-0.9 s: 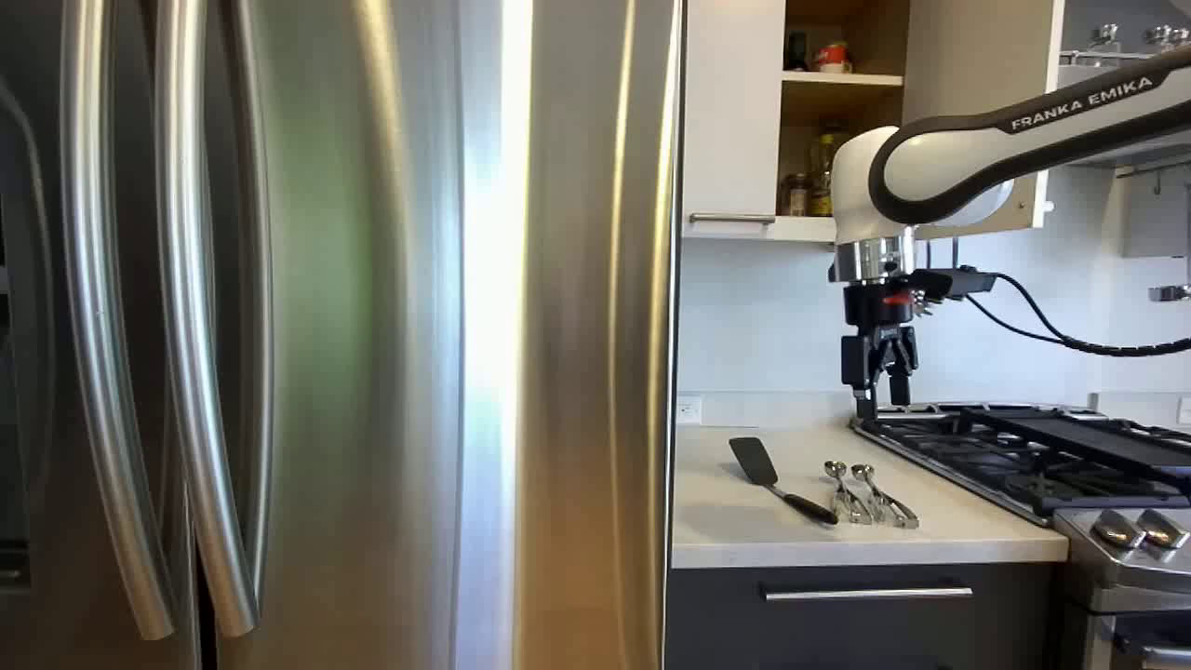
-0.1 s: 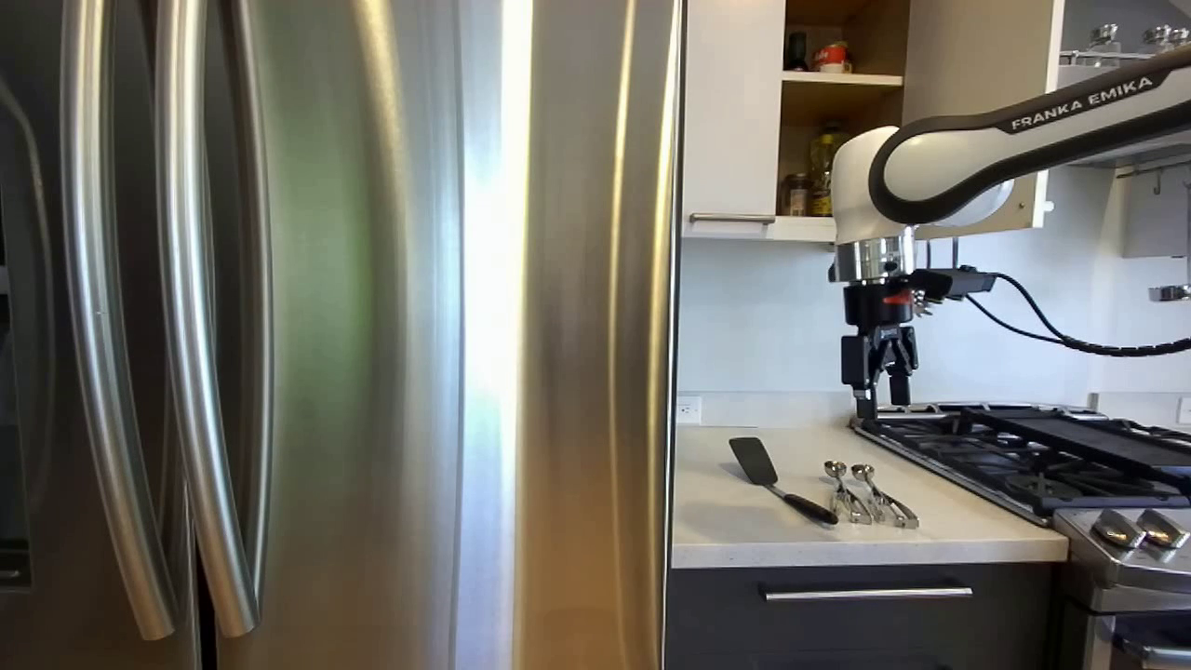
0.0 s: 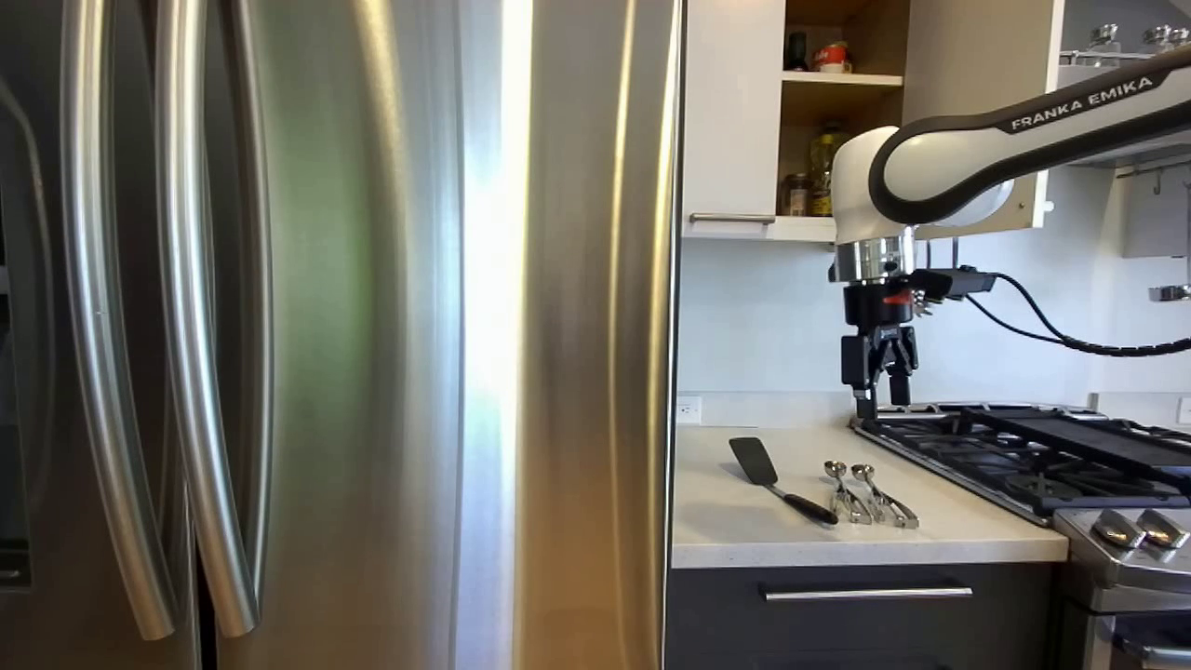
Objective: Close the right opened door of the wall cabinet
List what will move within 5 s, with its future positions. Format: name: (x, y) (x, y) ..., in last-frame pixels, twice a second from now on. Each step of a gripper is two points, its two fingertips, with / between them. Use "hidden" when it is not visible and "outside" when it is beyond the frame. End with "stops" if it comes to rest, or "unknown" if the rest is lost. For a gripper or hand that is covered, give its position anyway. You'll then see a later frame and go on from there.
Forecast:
white cabinet door: (975, 115) (975, 115) (975, 115) (975, 115) (975, 115) (975, 115) (975, 115) (975, 115) (969, 115) (959, 114) (949, 113)
gripper: (899, 405)/(869, 419) (906, 396)/(872, 404) (974, 352)/(931, 338) (1059, 298)/(1004, 276) (1148, 246)/(1087, 214) (1152, 237)/(1091, 206) (1179, 213)/(1115, 181) (1172, 197)/(1116, 162) (1107, 185)/(1064, 147) (1068, 181)/(1031, 141) (1024, 180)/(993, 136)

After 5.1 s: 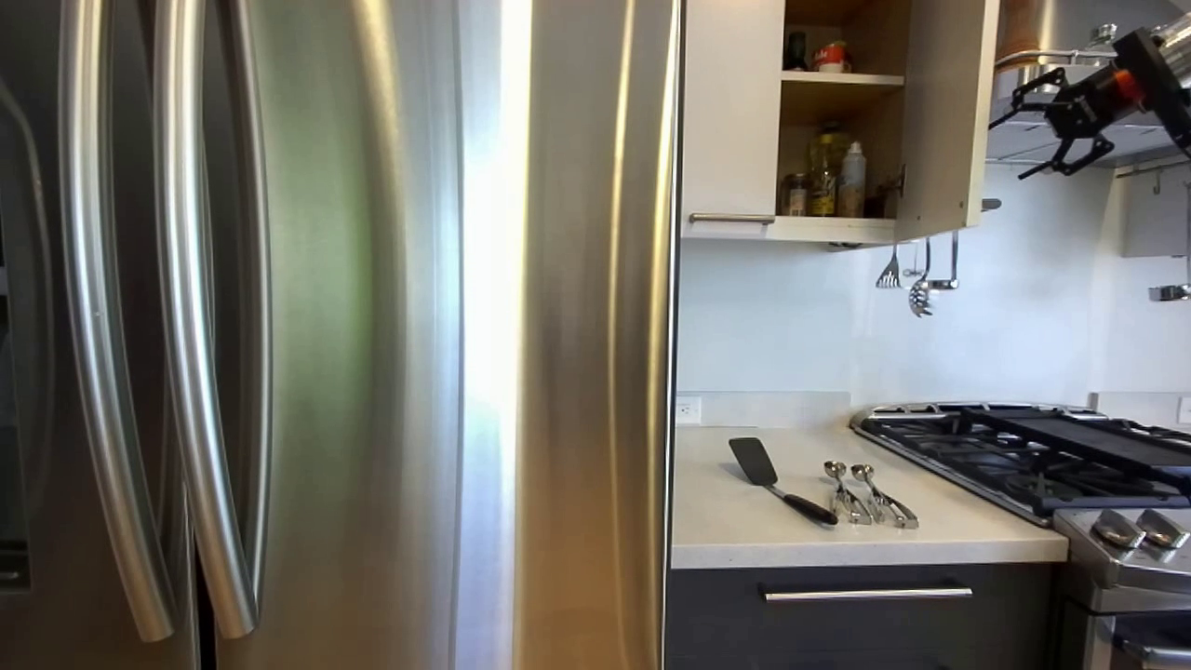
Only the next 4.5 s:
white cabinet door: (945, 113) (919, 115) (891, 117) (869, 119) (857, 119) stops
gripper: (1017, 180)/(987, 135) (951, 182)/(930, 135) (895, 190)/(879, 144) (854, 203)/(842, 160) (841, 194)/(829, 151) (858, 188)/(836, 151) (901, 187)/(864, 162) (985, 203)/(932, 191) (1058, 263)/(999, 256) (1112, 319)/(1053, 316)

